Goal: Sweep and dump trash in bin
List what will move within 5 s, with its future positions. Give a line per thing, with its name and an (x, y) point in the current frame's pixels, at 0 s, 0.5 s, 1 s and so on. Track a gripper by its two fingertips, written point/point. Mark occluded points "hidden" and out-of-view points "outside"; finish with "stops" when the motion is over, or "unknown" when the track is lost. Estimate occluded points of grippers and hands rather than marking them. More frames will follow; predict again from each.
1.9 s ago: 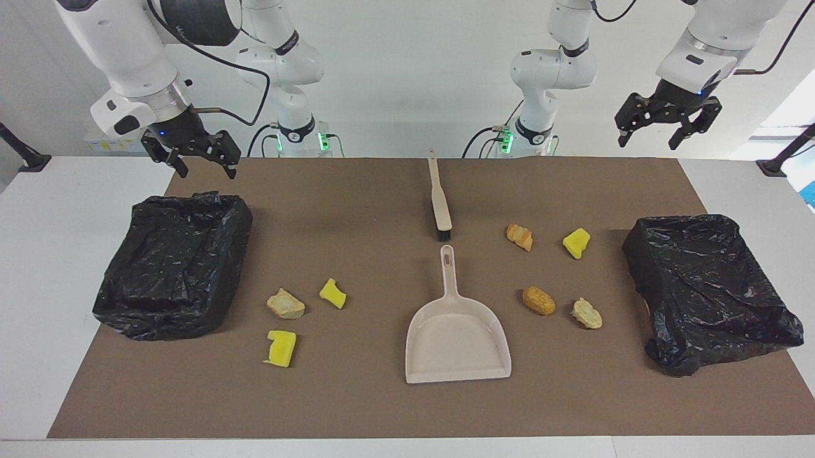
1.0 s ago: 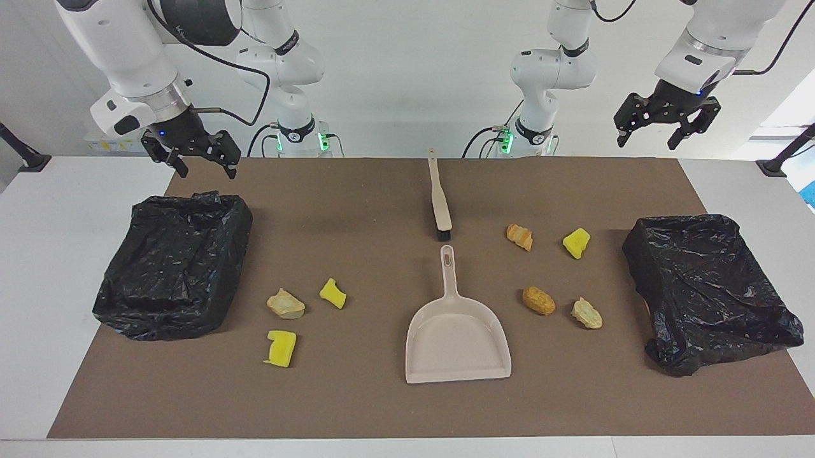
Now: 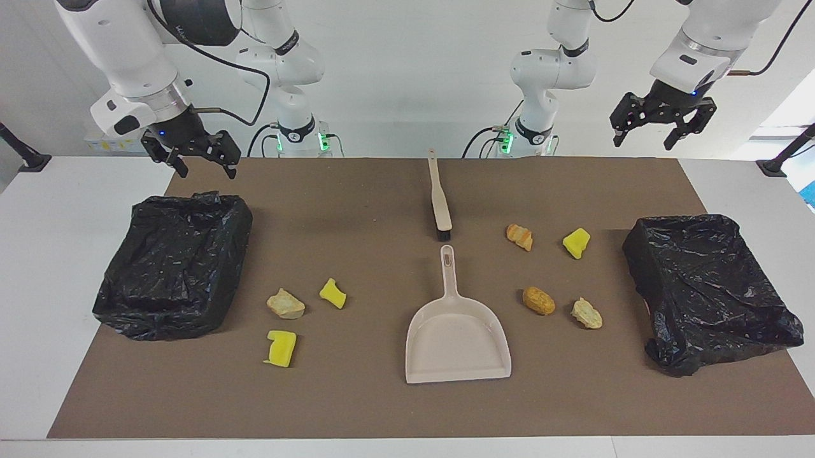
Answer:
beige hand brush: (439, 198) (439, 198) (439, 198) (439, 198) (439, 198) (439, 198) (439, 198) (440, 199) (439, 200) (464, 195) (517, 198)
robot's left gripper: (620, 143)/(667, 146) (596, 138)/(641, 142) (550, 137)/(592, 142) (483, 153)/(520, 154) (452, 158)/(487, 160) (428, 169)/(460, 170) (422, 177)/(452, 178) (425, 174)/(452, 175) (433, 177)/(441, 177) (454, 170)/(463, 169) (502, 168)/(510, 166)
robot's right gripper: (187, 174)/(232, 176) (187, 174)/(232, 176) (187, 174)/(232, 176) (187, 174)/(232, 176) (187, 174)/(232, 176) (187, 174)/(232, 176) (188, 174)/(232, 176) (188, 174)/(233, 175) (193, 177)/(238, 178) (247, 216)/(291, 216) (319, 248)/(360, 247)

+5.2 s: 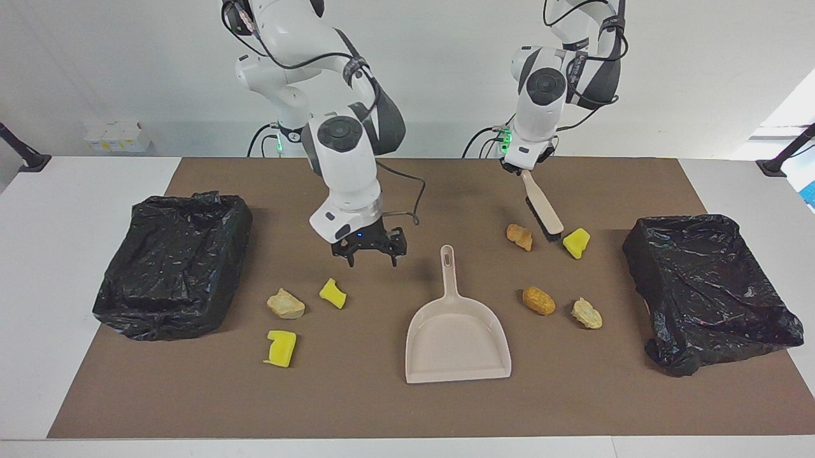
beige hand brush: (540, 202) (579, 201) (581, 203) (560, 214) (550, 225) (576, 243) (615, 295) (625, 319) (606, 303) (576, 279) (560, 263)
beige dustpan: (456, 331) (456, 331) (456, 331) (454, 333) (434, 326) (395, 297) (379, 278) (397, 265) (403, 263) stops
yellow sponge piece: (576, 242) (576, 242) (574, 242) (555, 251) (532, 257) (539, 261) (539, 261) (539, 261) (539, 261) (539, 261) (521, 257)
golden brown bread roll: (539, 300) (539, 300) (539, 300) (539, 300) (539, 300) (539, 300) (539, 300) (539, 300) (539, 300) (529, 295) (522, 289)
pale bread piece: (586, 313) (586, 313) (586, 313) (586, 313) (586, 313) (586, 313) (586, 313) (586, 313) (582, 304) (561, 280) (539, 267)
robot's left gripper: (518, 173)/(526, 170) (551, 180)/(558, 175) (552, 184)/(559, 178) (535, 192)/(543, 188) (530, 192)/(539, 190) (568, 211)/(579, 211) (611, 258)/(623, 260) (639, 287)/(651, 291) (621, 276)/(632, 282) (598, 251)/(606, 257) (569, 231)/(578, 235)
robot's right gripper: (352, 263)/(391, 263) (416, 280)/(453, 279) (435, 279)/(459, 276) (438, 280)/(450, 279) (404, 272)/(416, 268) (341, 259)/(349, 250) (323, 262)/(326, 251) (351, 256)/(351, 245) (357, 256)/(358, 246) stops

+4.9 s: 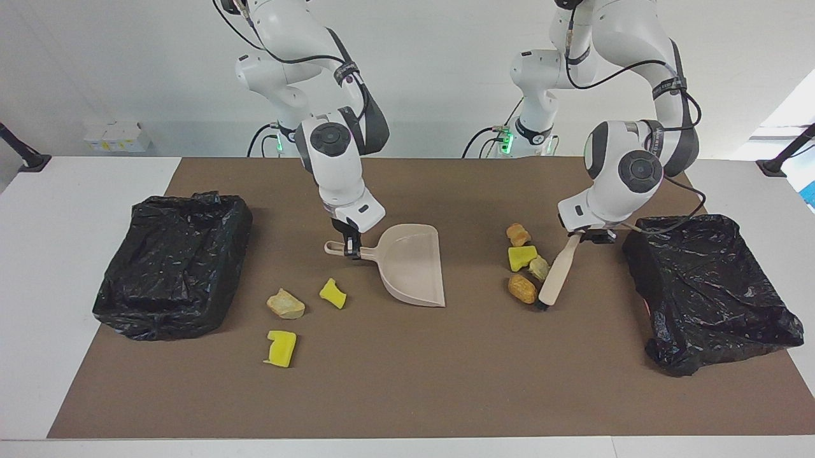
beige hand brush: (560, 266) (561, 247) (569, 228) (548, 230) (508, 235) (458, 226) (444, 232) (487, 253) (552, 280) (545, 279) (500, 255)
beige dustpan: (405, 263) (405, 263) (405, 263) (410, 260) (416, 258) (421, 256) stops
small croissant: (518, 235) (518, 235) (518, 235) (518, 235) (492, 234) (453, 226) (429, 234) stops
yellow sponge piece: (521, 257) (521, 257) (521, 257) (520, 257) (492, 261) (444, 263) (430, 263) (430, 263) (430, 263) (429, 263) (424, 260)
golden brown bread roll: (522, 289) (523, 291) (523, 291) (523, 291) (521, 296) (518, 295) (518, 295) (518, 295) (518, 295) (506, 291) (473, 278)
pale bread piece: (539, 267) (539, 267) (541, 268) (541, 269) (512, 273) (472, 276) (472, 276) (472, 276) (472, 276) (467, 273) (450, 263)
robot's left gripper: (572, 235)/(581, 240) (560, 210)/(570, 211) (552, 198)/(561, 196) (524, 207)/(532, 203) (487, 213)/(495, 210) (444, 200)/(452, 200) (418, 201)/(426, 202) (467, 222)/(475, 221) (544, 248)/(554, 248) (547, 246)/(556, 248) (503, 222)/(512, 225)
robot's right gripper: (357, 258)/(357, 249) (357, 258)/(357, 248) (357, 258)/(358, 248) (363, 256)/(364, 246) (367, 255)/(367, 246) (374, 254)/(374, 245) stops

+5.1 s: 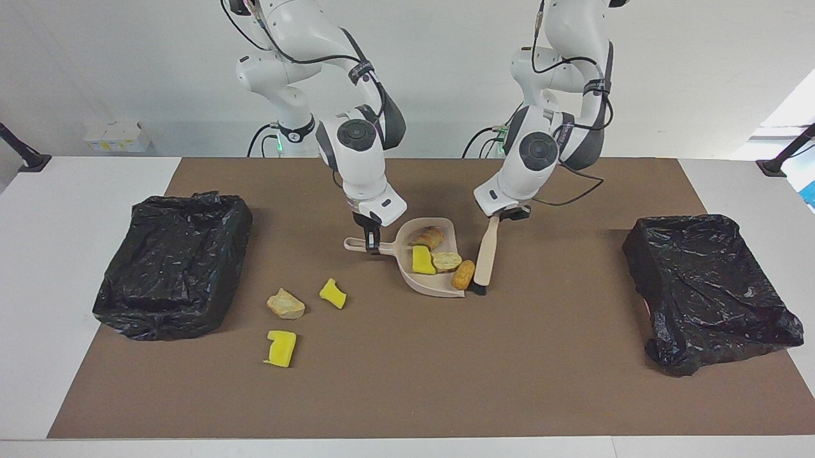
beige hand brush: (488, 248) (474, 238) (479, 235) (469, 221) (447, 192) (435, 179) (429, 178) (429, 178) (426, 178) stops
beige dustpan: (423, 256) (422, 256) (422, 257) (402, 259) (367, 254) (310, 253) (225, 248) (175, 238) (146, 231) (125, 225) (107, 209)
small croissant: (427, 237) (425, 237) (424, 237) (407, 239) (374, 232) (319, 232) (241, 226) (193, 217) (182, 219) (185, 226) (180, 232)
yellow sponge piece: (423, 260) (410, 258) (409, 258) (390, 261) (354, 255) (295, 256) (209, 250) (155, 238) (136, 234) (130, 234) (125, 223)
golden brown bread roll: (463, 275) (443, 267) (440, 266) (422, 270) (388, 264) (331, 263) (245, 258) (192, 250) (173, 256) (168, 268) (156, 279)
pale bread piece: (446, 261) (431, 254) (429, 253) (412, 256) (378, 250) (321, 249) (237, 244) (186, 235) (173, 238) (175, 245) (166, 251)
robot's left gripper: (489, 216)/(497, 218) (460, 206)/(469, 208) (464, 203)/(473, 203) (452, 193)/(461, 191) (436, 165)/(444, 164) (424, 156)/(432, 155) (419, 155)/(427, 154) (419, 155)/(426, 155) (414, 163)/(432, 162) (417, 194)/(448, 199) (455, 238)/(491, 241)
robot's right gripper: (376, 254)/(376, 244) (376, 254)/(376, 244) (375, 254)/(376, 244) (354, 254)/(355, 244) (316, 247)/(318, 237) (257, 253)/(259, 242) (162, 244)/(166, 233) (97, 223)/(103, 212) (67, 205)/(76, 194) (57, 195)/(66, 184) (38, 160)/(47, 149)

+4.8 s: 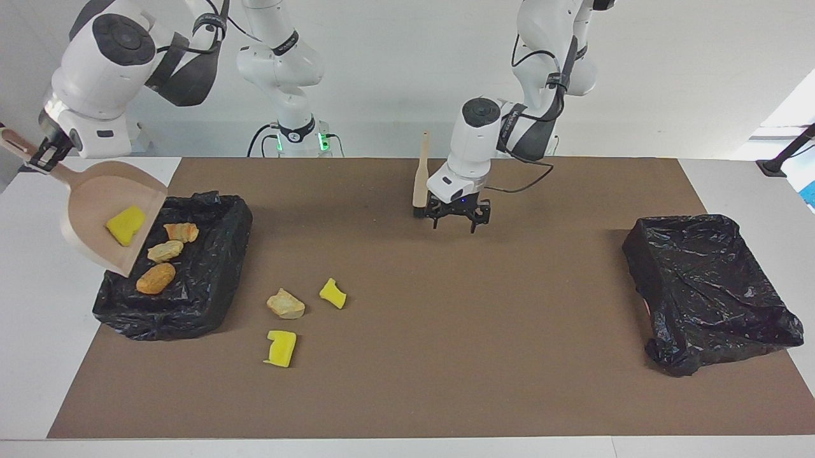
beige dustpan: (108, 211) (106, 205) (111, 208) (122, 217) (124, 215) (132, 222) (169, 219) (241, 233) (310, 261) (373, 291) (438, 313)
yellow sponge piece: (125, 225) (127, 220) (136, 225) (147, 234) (164, 238) (178, 259) (192, 263) (203, 262) stops
robot's left gripper: (437, 227)/(471, 231) (502, 240)/(543, 243) (577, 187)/(625, 191) (591, 144)/(639, 149) (597, 141)/(643, 146) stops
robot's right gripper: (40, 169)/(49, 158) (37, 159)/(47, 148) (49, 167)/(58, 156) (61, 176)/(69, 165) (66, 175)/(73, 164) (79, 182)/(86, 171) (106, 178)/(114, 168) (173, 194)/(182, 185) (261, 211)/(272, 204) (345, 238)/(357, 234) (418, 260)/(430, 258)

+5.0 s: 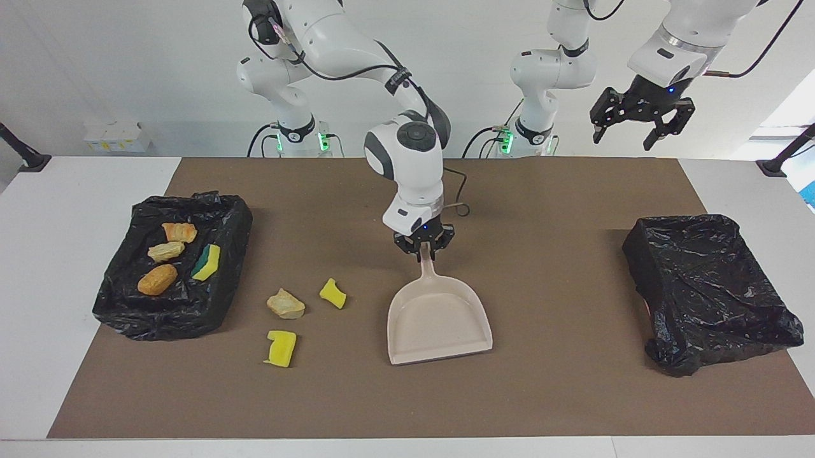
beige hand brush: hidden hidden hidden (422, 178) (422, 178) (422, 178) (422, 178) (422, 178) (415, 180) (398, 198) (362, 221)
robot's left gripper: (599, 140)/(646, 146) (596, 142)/(643, 148) (588, 162)/(636, 168) (515, 221)/(558, 226) (473, 265)/(514, 269) (448, 270)/(487, 274) (428, 271)/(464, 274) (421, 274)/(456, 277) (425, 276)/(451, 278) (432, 277)/(444, 278) (455, 246)/(467, 249)
robot's right gripper: (417, 259)/(429, 257) (418, 271)/(442, 269) (401, 236)/(438, 234) (391, 185)/(426, 187) (404, 161)/(436, 164) (400, 135)/(430, 139) (410, 144)/(438, 148) (415, 152)/(437, 156) (422, 158)/(429, 159) (415, 170)/(423, 172) (364, 188)/(373, 189)

